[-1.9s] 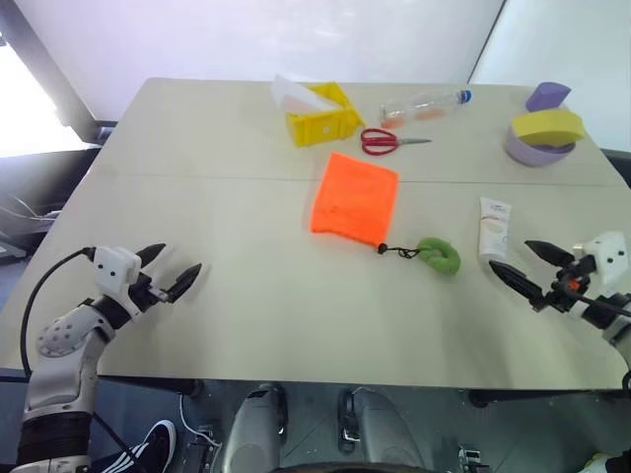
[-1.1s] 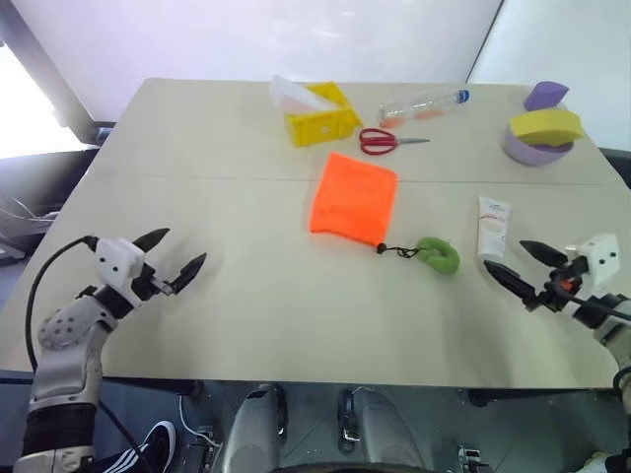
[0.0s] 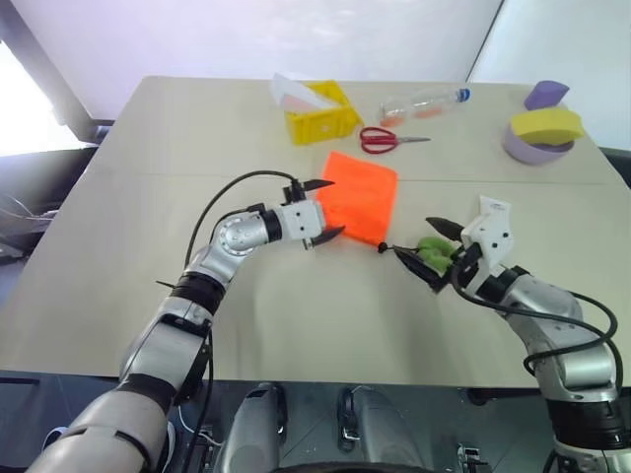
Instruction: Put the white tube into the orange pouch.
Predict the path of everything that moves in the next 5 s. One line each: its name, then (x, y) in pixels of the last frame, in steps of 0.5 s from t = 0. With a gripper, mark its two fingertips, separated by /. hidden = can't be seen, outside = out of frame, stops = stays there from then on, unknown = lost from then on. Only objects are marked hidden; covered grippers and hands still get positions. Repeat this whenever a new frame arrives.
orange drawstring pouch: (355, 198) (355, 198) (357, 197) (358, 197) (347, 208) (333, 221) (319, 232) (317, 232) (319, 232) stops
green ring pull: (439, 255) (439, 255) (439, 255) (439, 255) (421, 256) (399, 256) (382, 255) (382, 255) (382, 255) (382, 255) hidden
left gripper: (335, 182)/(345, 227) (348, 189)/(347, 232) (348, 184)/(340, 229) (349, 200)/(344, 216) (337, 216)/(334, 225) (322, 230)/(319, 239) (304, 245)/(300, 254) (295, 249)/(292, 258) (303, 249)/(300, 258) (316, 248)/(312, 257) (319, 247)/(315, 256)
right gripper: (425, 219)/(392, 247) (427, 215)/(393, 242) (427, 214)/(393, 241) (426, 211)/(391, 238) (424, 210)/(389, 237) (422, 209)/(387, 237) (416, 211)/(383, 239) (377, 234)/(351, 270) (343, 233)/(317, 272) (359, 230)/(331, 265) (345, 233)/(324, 265)

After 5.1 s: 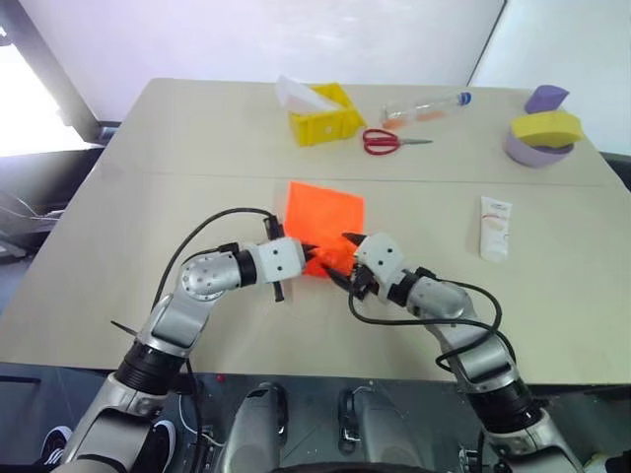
orange drawstring pouch: (323, 230) (324, 230) (329, 240) stops
white tube: (494, 230) (494, 230) (494, 230) (494, 230) (494, 230) (494, 230) (496, 229) (495, 222) (485, 225) (475, 228) (476, 227)
left gripper: (319, 246)/(315, 255) (325, 247)/(326, 255) (328, 255)/(325, 262) stops
right gripper: (341, 234)/(321, 265) (351, 241)/(350, 249) (355, 258)/(350, 264) (372, 241)/(352, 277) (435, 224)/(403, 247) (502, 226)/(460, 228) (514, 233)/(471, 231) (512, 236)/(481, 235) (503, 230)/(487, 235) (497, 228)/(468, 237) (503, 233)/(475, 248)

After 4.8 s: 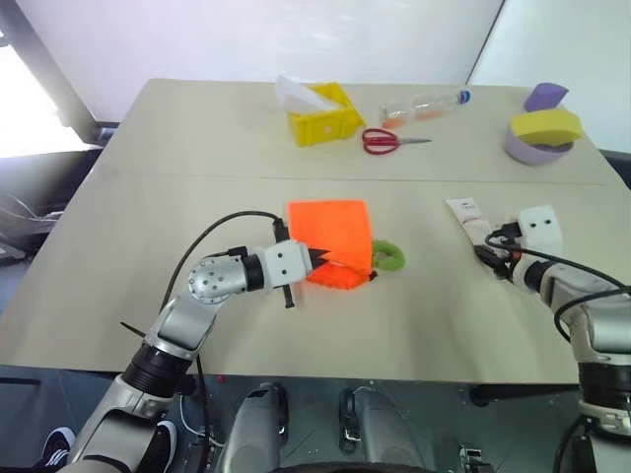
white tube: (476, 228) (476, 227) (461, 228) (406, 307) (347, 291) (346, 283) (345, 275) (354, 265) (342, 255) (334, 247) (331, 247)
left gripper: (330, 251)/(328, 260) (330, 251)/(328, 260) (332, 251)/(330, 260) (335, 244)/(331, 253) (320, 240)/(317, 249) (325, 244)/(323, 253) (330, 248)/(329, 256) (332, 251)/(337, 258) stops
right gripper: (503, 233)/(474, 246) (504, 233)/(477, 250) (497, 242)/(465, 253) (453, 316)/(435, 343) (386, 298)/(368, 322) (386, 294)/(365, 314) (385, 291)/(363, 306) (393, 282)/(368, 293) (376, 270)/(351, 281) (359, 260)/(338, 273) (360, 264)/(337, 281)

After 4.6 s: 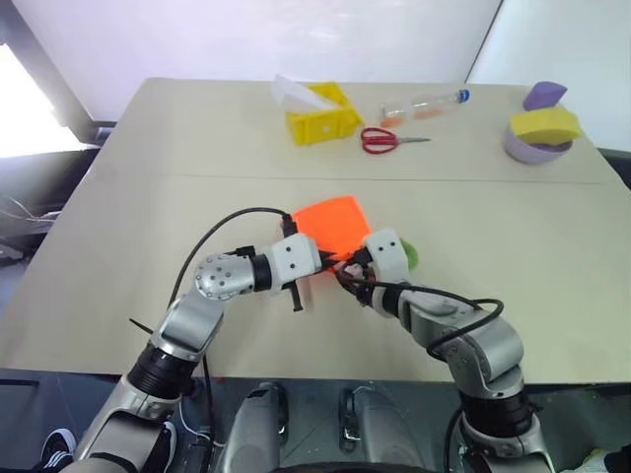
green ring pull: (396, 252) (396, 252) (396, 252) (396, 252) (396, 252) (396, 252) (396, 252) (396, 252) (397, 253) (400, 252) (413, 234)
left gripper: (336, 253)/(341, 260) (335, 252)/(340, 260) (334, 252)/(340, 259) (330, 243)/(334, 252) (321, 236)/(327, 245) (325, 245)/(332, 255) (325, 265)/(331, 272) (324, 268)/(330, 273) (323, 266)/(328, 272) (322, 268)/(327, 274) (328, 259)/(338, 284)
right gripper: (356, 258)/(335, 272) (361, 265)/(337, 284) (366, 273)/(339, 295) (369, 282)/(349, 301) (360, 282)/(356, 286) (351, 277)/(347, 281) (349, 279)/(345, 282) (388, 251)/(371, 263) (425, 225)/(394, 242) (412, 244)/(402, 250) (423, 228)/(415, 232)

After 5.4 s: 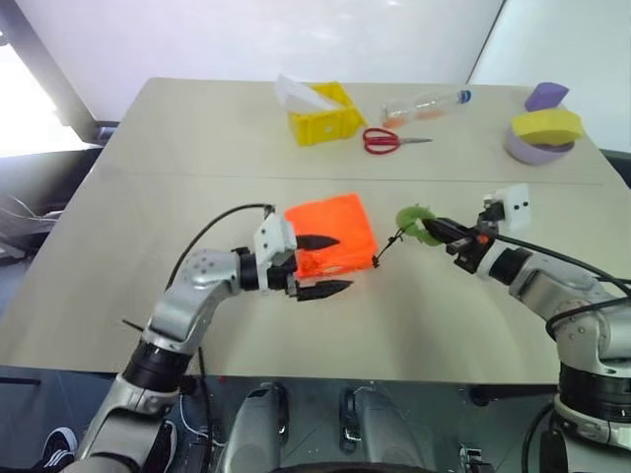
green ring pull: (419, 225) (413, 225) (414, 220) (415, 216) (416, 213) (452, 202) (473, 202) (468, 210) (457, 219) (447, 228) (443, 232)
left gripper: (340, 241)/(354, 282) (366, 239)/(374, 276) (376, 241)/(381, 277) (376, 247)/(381, 268) (374, 249)/(378, 260) (356, 259)/(358, 271) (338, 266)/(340, 278) (319, 258)/(325, 272) (278, 237)/(293, 255) (236, 216)/(261, 237) (205, 211)/(235, 232)
right gripper: (428, 219)/(421, 221) (423, 219)/(415, 221) (425, 214)/(417, 216) (427, 209)/(418, 212) (428, 206)/(419, 209) (464, 196)/(457, 200) (485, 195)/(479, 201) (475, 206)/(467, 217) (453, 226)/(440, 250) (431, 246)/(414, 283) (425, 264)/(407, 306)

